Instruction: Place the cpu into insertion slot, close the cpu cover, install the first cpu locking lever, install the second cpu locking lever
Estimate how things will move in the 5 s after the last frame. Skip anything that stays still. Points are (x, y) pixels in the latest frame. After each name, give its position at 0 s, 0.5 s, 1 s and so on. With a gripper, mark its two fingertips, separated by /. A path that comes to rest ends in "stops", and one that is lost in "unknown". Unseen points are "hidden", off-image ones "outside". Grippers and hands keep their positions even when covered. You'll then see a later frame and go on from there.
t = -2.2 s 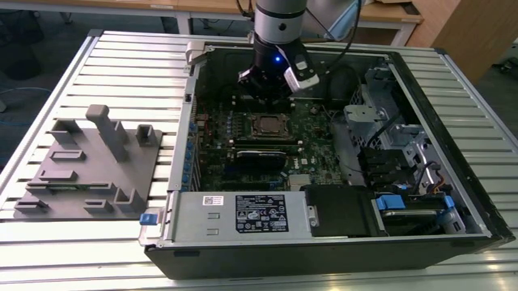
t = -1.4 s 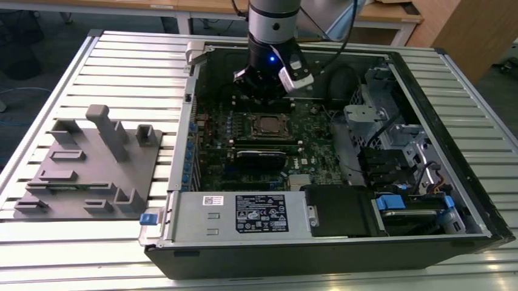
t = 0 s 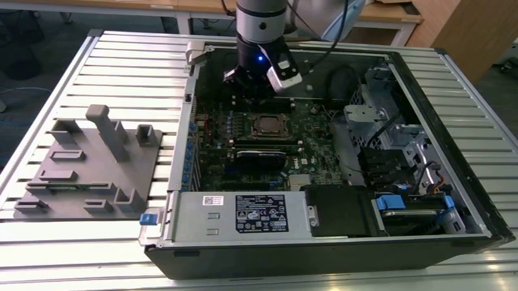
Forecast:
gripper: (256, 116)/(256, 116) (253, 116)/(253, 116) (250, 116)/(250, 116) (247, 116)/(247, 116) (245, 116)/(244, 116) (244, 115)/(244, 115) (244, 114)/(244, 114) (243, 114)/(243, 114) (241, 113)/(241, 113) (239, 110)/(239, 110) (238, 108)/(237, 108)

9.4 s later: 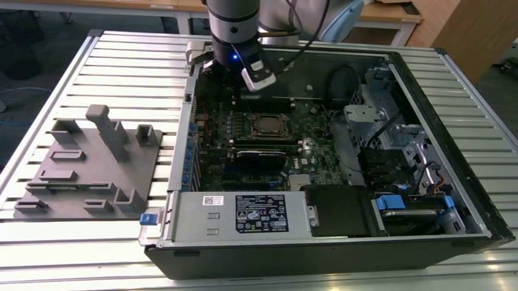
metal CPU locking lever: (246, 104) (249, 104) (253, 103) (257, 104) (262, 105) stops
gripper: (238, 101)/(238, 101) (241, 101)/(241, 101) (245, 101)/(245, 101) (249, 102)/(249, 102) (254, 102)/(254, 102) (257, 102)/(256, 102) stops

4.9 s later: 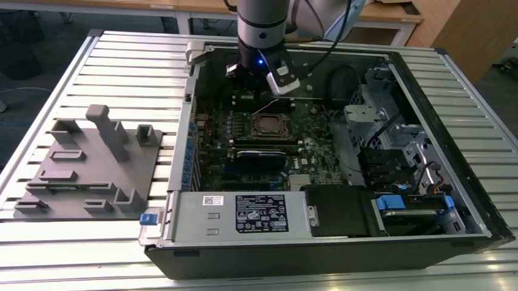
gripper: (257, 104)/(257, 104) (257, 104)/(257, 104) (257, 106)/(257, 106) (259, 106)/(258, 106) (261, 106)/(261, 106) (264, 107)/(264, 107) (266, 108)/(266, 108) stops

